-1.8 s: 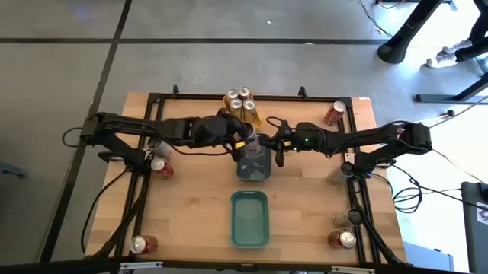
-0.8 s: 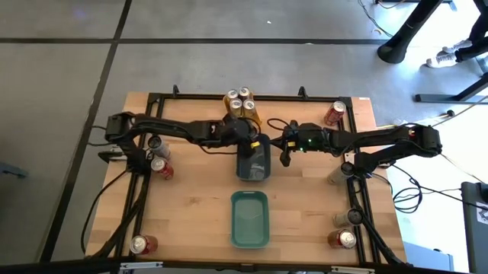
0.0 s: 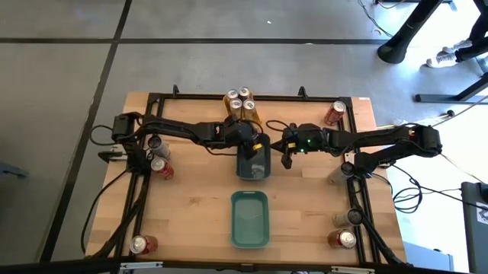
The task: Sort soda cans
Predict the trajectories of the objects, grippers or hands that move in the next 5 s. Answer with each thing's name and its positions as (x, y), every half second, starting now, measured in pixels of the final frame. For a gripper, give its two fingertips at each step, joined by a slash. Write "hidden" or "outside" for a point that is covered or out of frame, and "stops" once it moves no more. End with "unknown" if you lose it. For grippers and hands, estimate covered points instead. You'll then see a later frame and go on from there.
robot's left gripper: (249, 128)/(256, 140) (248, 125)/(255, 138) (235, 126)/(242, 141) (221, 132)/(228, 147) stops
robot's right gripper: (270, 146)/(270, 146) (269, 149)/(271, 145) (277, 149)/(279, 140) (305, 155)/(307, 145) (306, 147)/(311, 136) (314, 155)/(325, 140) (325, 168)/(336, 153) (330, 171)/(338, 154) (339, 178)/(344, 160) (344, 181)/(348, 163) (344, 177)/(347, 166)

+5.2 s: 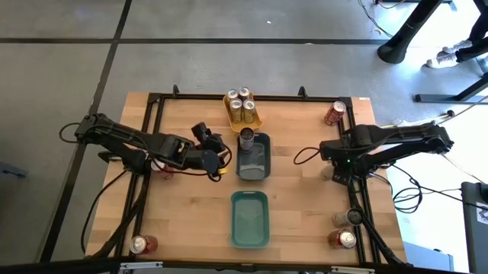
tall silver can: (335, 170) (294, 157) (265, 161) (260, 160) (259, 161) (258, 152) (260, 145) (261, 141) stops
robot's left gripper: (221, 135)/(228, 150) (238, 147)/(242, 163) (247, 153)/(250, 167) (249, 157)/(252, 171) (250, 158)/(253, 172) (240, 154)/(243, 168) (223, 153)/(228, 167) (223, 159)/(226, 173) (222, 159)/(226, 174) (222, 159)/(226, 174) (205, 141)/(212, 155)
robot's right gripper: (339, 175)/(343, 164) (304, 163)/(306, 152) (277, 167)/(277, 155) (269, 164)/(270, 151) (257, 161)/(258, 147) (261, 157)/(263, 143) (258, 146)/(262, 134) (256, 142)/(261, 132) (255, 145)/(261, 132) (260, 144)/(267, 127) (271, 144)/(276, 126)

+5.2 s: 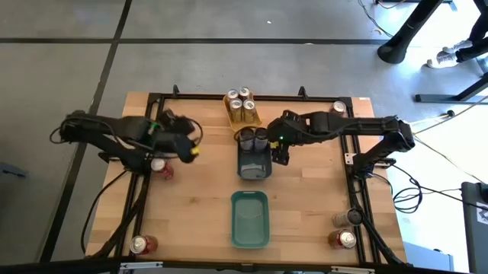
tall silver can: (160, 148) (160, 148) (160, 148) (160, 148) (160, 148) (160, 148) (160, 148) (160, 148) (161, 145) (168, 141) (195, 143)
robot's left gripper: (191, 126)/(199, 138) (178, 114)/(188, 125) (182, 126)/(190, 138) (185, 123)/(192, 135) (178, 114)/(186, 126) (162, 118)/(174, 133) (159, 127)/(172, 141) (153, 135)/(162, 151) (152, 140)/(158, 151) (162, 130)/(167, 141) (180, 128)/(185, 141)
robot's right gripper: (270, 148)/(275, 130) (270, 151)/(275, 132) (270, 151)/(275, 132) (270, 151)/(275, 132) (277, 156)/(280, 138) (277, 156)/(280, 138) (276, 157)/(280, 139) (275, 157)/(279, 139) (275, 157)/(279, 139) (283, 163)/(286, 144) (284, 178)/(286, 157)

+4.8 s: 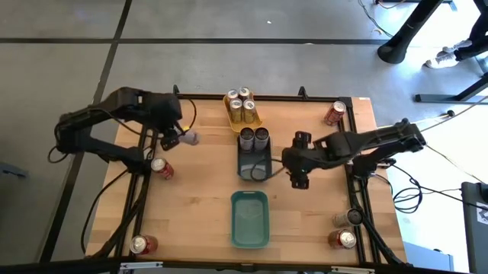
tall silver can: (184, 136) (213, 152) (233, 175) (237, 171) (242, 166) (246, 162) (246, 158) (247, 154) stops
robot's left gripper: (170, 125)/(176, 137) (200, 141)/(202, 155) (219, 161)/(219, 175) (226, 158)/(226, 174) (238, 153)/(238, 169) (245, 149)/(245, 164) (249, 145)/(251, 160) (248, 142)/(251, 155) (245, 143)/(249, 156) (244, 140)/(248, 156) (236, 142)/(240, 160)
robot's right gripper: (286, 171)/(288, 151) (265, 178)/(271, 158) (253, 178)/(257, 162) (254, 176)/(255, 174) (254, 171)/(254, 171) (268, 168)/(268, 168) (278, 168)/(278, 168) (280, 169)/(280, 169) (279, 169)/(279, 169) (279, 170)/(279, 170) (281, 174)/(281, 172)

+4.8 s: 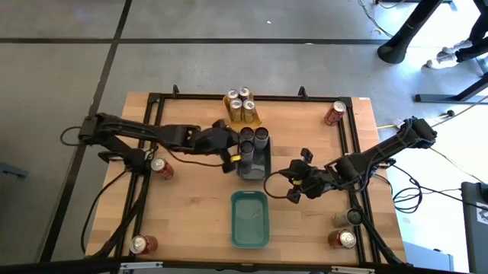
tall silver can: (347, 218) (347, 218) (347, 218) hidden hidden hidden hidden hidden (280, 183) (266, 182) (267, 182)
robot's left gripper: (240, 138)/(245, 154) (233, 151)/(236, 168) (230, 154)/(233, 171) (231, 154)/(234, 171) (231, 154)/(234, 171) (231, 154)/(234, 171) (231, 154)/(234, 171) (240, 155)/(242, 172) (253, 168)/(253, 185) (253, 175)/(252, 192) (245, 170)/(244, 187)
robot's right gripper: (279, 172)/(279, 172) (300, 195)/(302, 185) (335, 215)/(348, 200) (346, 222)/(361, 208) (345, 223)/(358, 210) (346, 224)/(359, 211) (347, 220)/(356, 211) (329, 207)/(337, 197) (289, 191)/(294, 178) (276, 189)/(280, 175) (282, 190)/(286, 176)

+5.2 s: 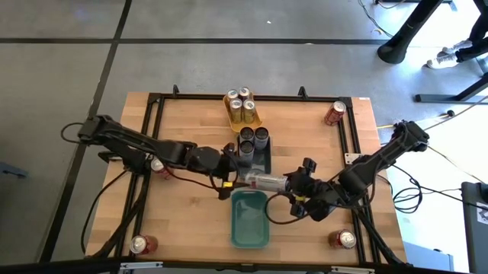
tall silver can: (267, 182) (268, 185) (265, 176) (263, 162) (261, 158) (261, 155) stops
robot's left gripper: (250, 168)/(249, 185) (253, 180)/(253, 183) (259, 181)/(259, 182) (243, 178)/(243, 178) (237, 176)/(237, 177) stops
robot's right gripper: (279, 190)/(284, 176) (275, 190)/(279, 175) (265, 176)/(271, 162) (263, 162)/(270, 149) (256, 154)/(263, 143) (256, 152)/(264, 143) (256, 150)/(265, 142) (255, 152)/(267, 141) (268, 148)/(280, 134) (305, 123)/(321, 112) (323, 106)/(339, 97)

